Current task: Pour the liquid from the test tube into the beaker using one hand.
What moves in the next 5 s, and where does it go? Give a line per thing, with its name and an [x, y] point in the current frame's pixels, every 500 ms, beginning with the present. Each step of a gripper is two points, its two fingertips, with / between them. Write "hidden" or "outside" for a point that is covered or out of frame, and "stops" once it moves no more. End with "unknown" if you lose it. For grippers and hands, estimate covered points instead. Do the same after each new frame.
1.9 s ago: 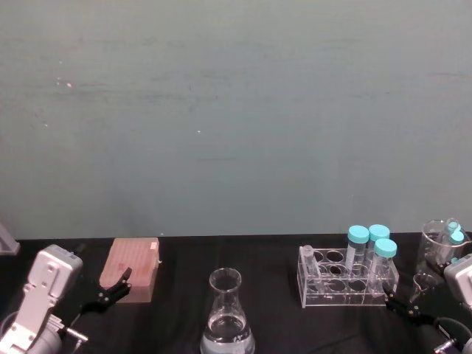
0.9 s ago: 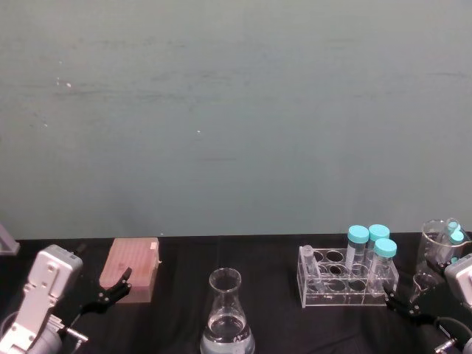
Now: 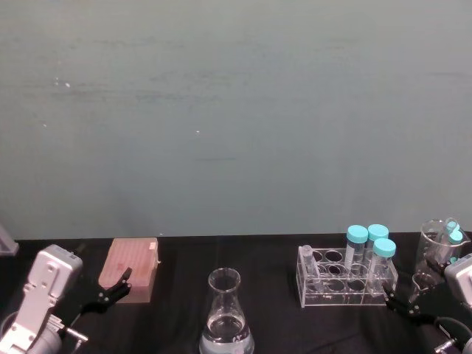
right gripper: [385, 285]/[427, 257] [378, 280]/[420, 254] [333, 256]/[374, 224] [297, 260]/[332, 223] [282, 262]/[315, 226] [282, 265]/[314, 231] [282, 267]/[314, 234] [286, 266]/[313, 237] [292, 262]/[310, 244] [297, 258]/[309, 249] [299, 258]/[311, 248]

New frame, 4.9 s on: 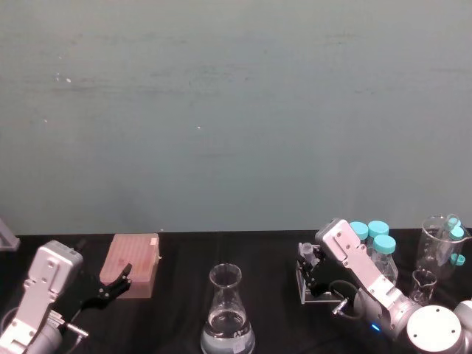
clear uncapped test tube: [313, 265] [315, 264] [313, 254] [310, 224] [284, 220] [272, 221] [266, 226] [260, 232] [255, 238] [251, 240] [248, 240]
right gripper: [299, 258]/[310, 249] [298, 256]/[311, 247] [294, 244]/[308, 236] [290, 212]/[305, 206] [260, 206]/[272, 194] [246, 214]/[253, 199] [243, 225]/[246, 209] [241, 235]/[241, 220] [239, 246]/[235, 231] [238, 247]/[233, 234] [237, 247]/[232, 235]

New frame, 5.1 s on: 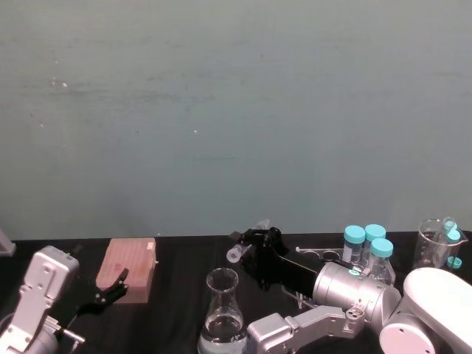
clear uncapped test tube: [248, 240] [244, 240] [242, 239] [242, 238] [242, 237] [241, 237] [248, 226] [273, 215] [306, 218] [318, 229] [325, 235]
right gripper: [237, 247]/[232, 235] [235, 246]/[228, 236] [233, 245]/[226, 236] [233, 244]/[225, 236] [232, 244]/[224, 236] [232, 245]/[223, 237] [233, 234]/[229, 222] [252, 211]/[257, 197] [284, 200]/[298, 190] [300, 215]/[315, 208] [308, 222]/[324, 217]

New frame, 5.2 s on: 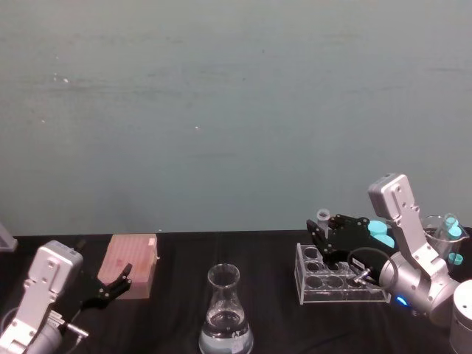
clear uncapped test tube: [326, 235] [321, 240] [318, 245] [316, 251] [316, 253] [315, 259] [313, 264] [312, 265] stops
right gripper: [309, 222]/[325, 218] [303, 227]/[319, 222] [301, 232]/[316, 228] [299, 238]/[315, 233] [299, 241]/[315, 236] [297, 243]/[314, 233] [293, 246]/[314, 229] [289, 248]/[316, 227] [285, 251]/[318, 225] stops

